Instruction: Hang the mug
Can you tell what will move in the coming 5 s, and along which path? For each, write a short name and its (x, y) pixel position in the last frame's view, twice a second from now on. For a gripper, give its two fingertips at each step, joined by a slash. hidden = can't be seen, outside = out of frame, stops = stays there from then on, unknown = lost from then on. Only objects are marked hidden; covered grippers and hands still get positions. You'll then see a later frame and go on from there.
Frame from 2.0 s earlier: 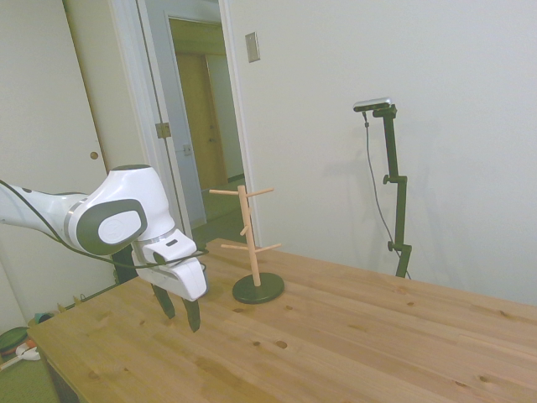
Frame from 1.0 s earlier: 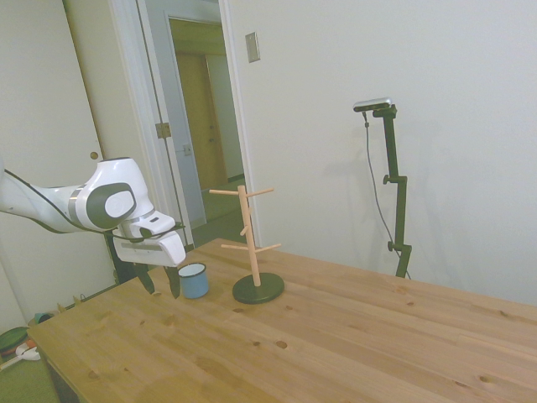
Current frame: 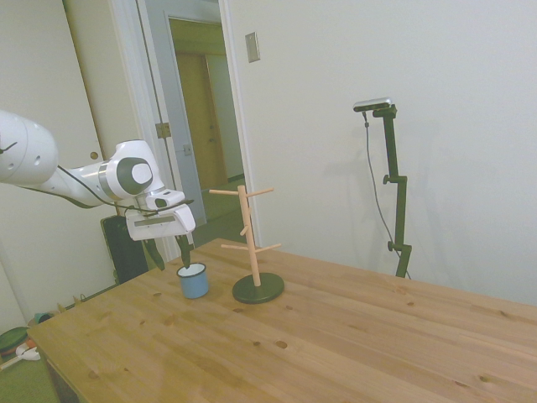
blue enamel mug: (193, 280) (193, 280) (193, 280) (193, 281) (194, 281) (194, 281) (195, 282) (196, 286) (197, 283) (198, 270) (203, 261)
gripper: (187, 264)/(164, 265) (190, 270)/(167, 272) (192, 268)/(170, 271) (195, 269)/(173, 271) (189, 275)/(168, 278) (190, 276)/(168, 280) (190, 275)/(177, 277) (186, 279)/(183, 280) (186, 279)/(186, 279) (185, 264)/(185, 264) (190, 252)/(190, 252)

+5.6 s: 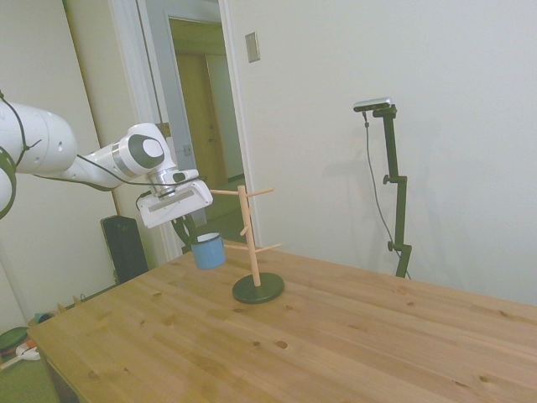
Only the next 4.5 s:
blue enamel mug: (208, 251) (208, 250) (207, 250) (211, 250) (220, 250) (226, 251) (230, 258) (234, 268) stops
gripper: (196, 246)/(195, 246) (196, 248)/(195, 248) (193, 247)/(193, 247) (200, 242)/(199, 242) (209, 242)/(209, 242) (214, 245)/(213, 245) (214, 245)/(214, 245) (216, 242)/(211, 244) (203, 249)/(188, 254) (170, 261)/(145, 265)

